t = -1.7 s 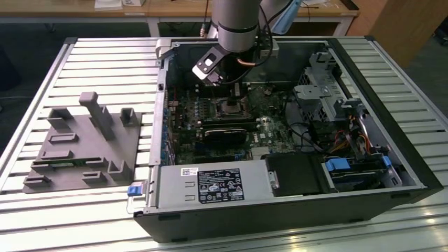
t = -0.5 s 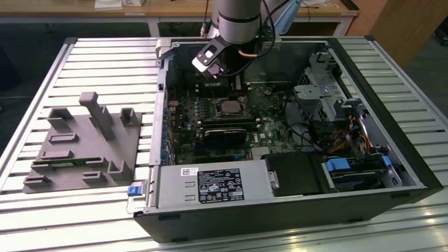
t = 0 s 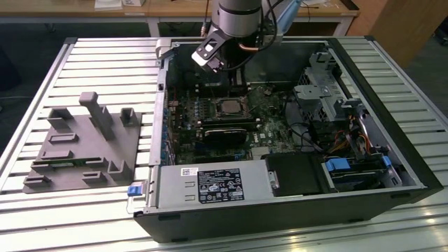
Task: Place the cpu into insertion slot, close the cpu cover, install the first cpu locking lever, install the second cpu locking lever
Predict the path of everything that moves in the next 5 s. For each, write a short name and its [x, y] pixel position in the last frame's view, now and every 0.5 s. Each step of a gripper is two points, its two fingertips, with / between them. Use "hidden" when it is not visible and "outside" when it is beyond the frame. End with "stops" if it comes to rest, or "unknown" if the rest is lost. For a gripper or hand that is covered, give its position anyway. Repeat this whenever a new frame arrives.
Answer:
gripper: [233, 99]/[233, 99] [233, 98]/[233, 97] [233, 97]/[233, 97] [233, 97]/[233, 97] [234, 97]/[233, 97] [234, 95]/[234, 95] [235, 95]/[235, 95] [242, 95]/[242, 95] [250, 95]/[250, 94] [258, 94]/[258, 94] [266, 94]/[266, 94]

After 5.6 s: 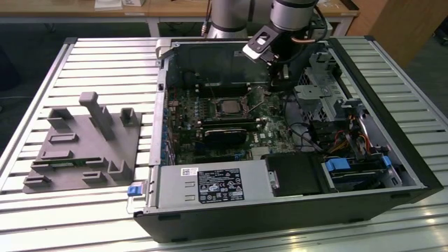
gripper: [270, 94]/[270, 94] [270, 96]/[270, 96] [269, 99]/[269, 99] [269, 99]/[269, 99] [268, 99]/[268, 99] [266, 99]/[266, 99] [265, 99]/[265, 99] [264, 99]/[264, 99] [262, 99]/[262, 99] [258, 100]/[258, 99] [254, 100]/[254, 99]

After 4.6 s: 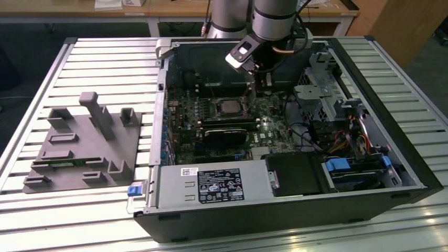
metal cpu locking lever: [251, 104] [250, 104] [249, 104] [248, 103] [247, 103] [246, 103] [246, 103] [245, 103] [245, 103] [243, 104] [241, 105]
gripper: [257, 100]/[257, 99] [254, 100]/[254, 99] [254, 100]/[254, 99] [253, 100]/[252, 100] [251, 100]/[251, 100] [249, 100]/[249, 100] [249, 100]/[249, 100] [247, 100]/[247, 100] [247, 101]/[247, 100] [244, 101]/[244, 101] [240, 102]/[240, 102]

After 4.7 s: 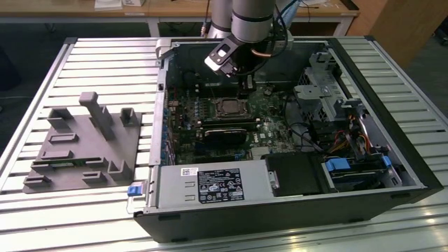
gripper: [242, 101]/[242, 101] [238, 102]/[238, 102] [235, 104]/[235, 104] stops

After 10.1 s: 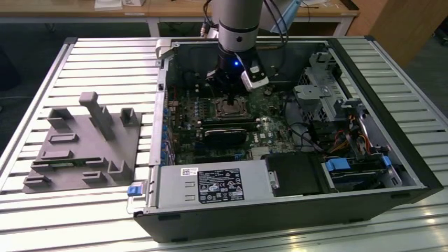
metal cpu locking lever: [237, 107] [237, 107] [237, 107] [237, 108] [236, 109] [235, 110] [233, 112] stops
gripper: [230, 106]/[230, 106] [230, 106]/[230, 106] [231, 106]/[231, 106] [232, 106]/[231, 106] [229, 107]/[229, 107] [226, 108]/[226, 108] [223, 108]/[222, 108] stops

